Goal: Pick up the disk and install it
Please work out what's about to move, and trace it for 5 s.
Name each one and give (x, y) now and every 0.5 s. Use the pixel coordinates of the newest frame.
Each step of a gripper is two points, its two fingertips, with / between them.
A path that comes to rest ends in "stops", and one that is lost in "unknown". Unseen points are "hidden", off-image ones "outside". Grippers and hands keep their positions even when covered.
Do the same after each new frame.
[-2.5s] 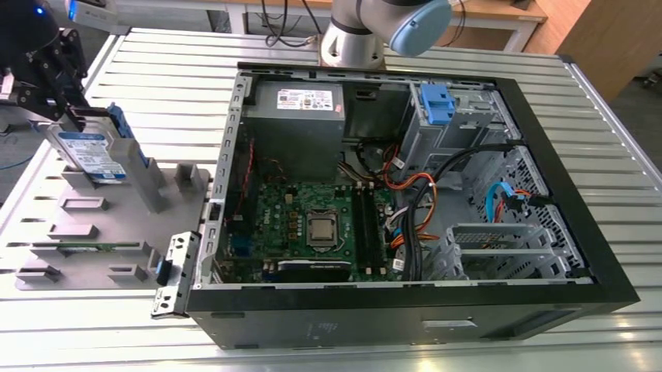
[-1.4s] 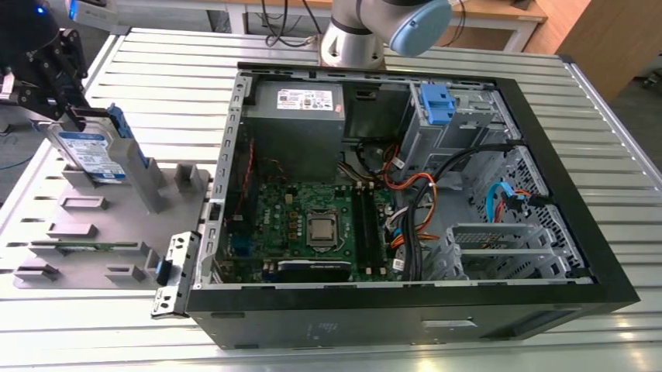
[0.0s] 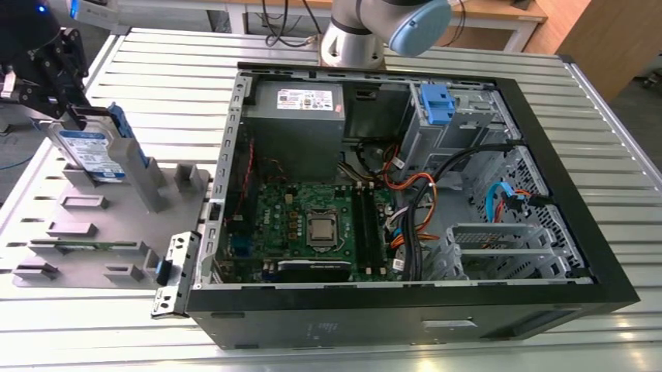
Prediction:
hard disk in blue caddy: (98, 146) (98, 145) (98, 143) (97, 142) (96, 142) (96, 140) (95, 138) (94, 138) stops
gripper: (88, 114)/(79, 128) (88, 114)/(79, 128) (87, 113)/(78, 126) (85, 111)/(77, 124) (85, 110)/(77, 124) (84, 109)/(76, 123) (83, 107)/(74, 121) (82, 106)/(73, 120) stops

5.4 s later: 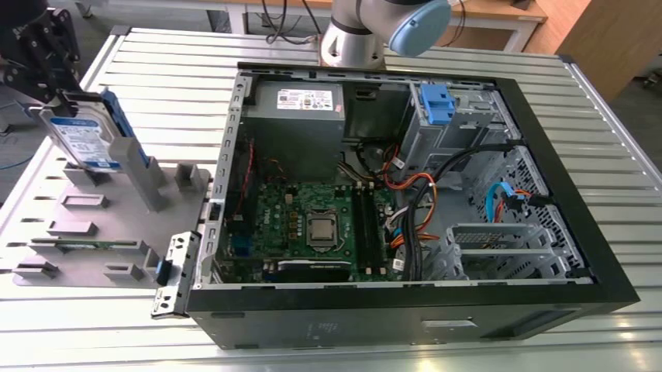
hard disk in blue caddy: (91, 133) (90, 132) (90, 131) (90, 131) (89, 130) (88, 128) (84, 123) (81, 119) (78, 114) stops
gripper: (79, 101)/(70, 115) (78, 100)/(69, 113) (77, 98)/(68, 112) (77, 98)/(68, 112) (77, 98)/(68, 112) (76, 96)/(67, 110) (73, 92)/(63, 105) (69, 86)/(59, 100) (64, 78)/(54, 92) stops

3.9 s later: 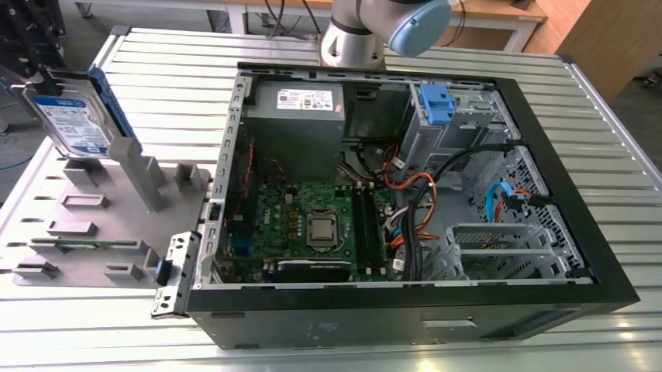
hard disk in blue caddy: (79, 115) (78, 113) (77, 112) (76, 111) (75, 109) (73, 105) (70, 101) (68, 97) (66, 93) (64, 89) (61, 86)
gripper: (65, 80)/(55, 94) (62, 75)/(52, 89) (62, 75)/(51, 88) (61, 74)/(51, 88) (61, 74)/(51, 88) (59, 71)/(49, 85) (57, 67)/(46, 81) (53, 61)/(42, 75) (50, 56)/(38, 70) (47, 52)/(35, 66) (43, 46)/(31, 60)

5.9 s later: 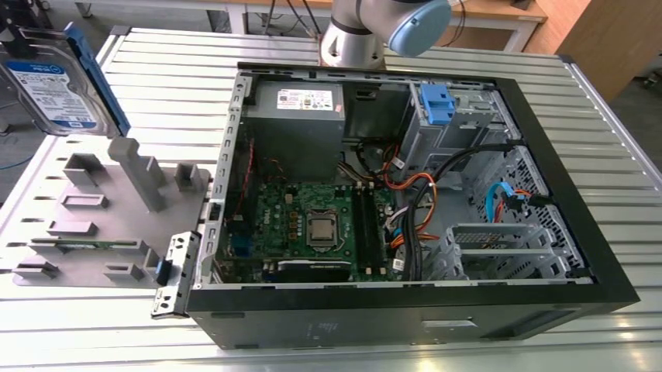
hard disk in blue caddy: (60, 83) (59, 80) (56, 74) (52, 66) (49, 61) (46, 55) (43, 49) (42, 46) (42, 46) (41, 45) (39, 39)
gripper: (41, 44)/(29, 57) (40, 41)/(28, 55) (35, 34)/(23, 48) (30, 25)/(17, 39) (26, 19)/(12, 32) (20, 10)/(6, 23) (15, 1)/(0, 15) outside outside stops

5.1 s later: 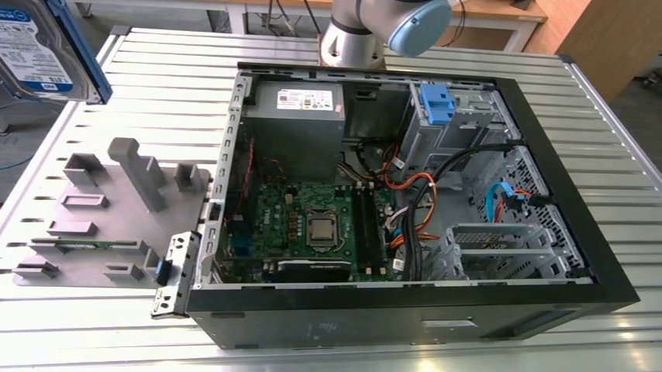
hard disk in blue caddy: (38, 38) (34, 29) (29, 20) (26, 14) (25, 12) (26, 12) (32, 12) (40, 12) (49, 12) (56, 13) (57, 13)

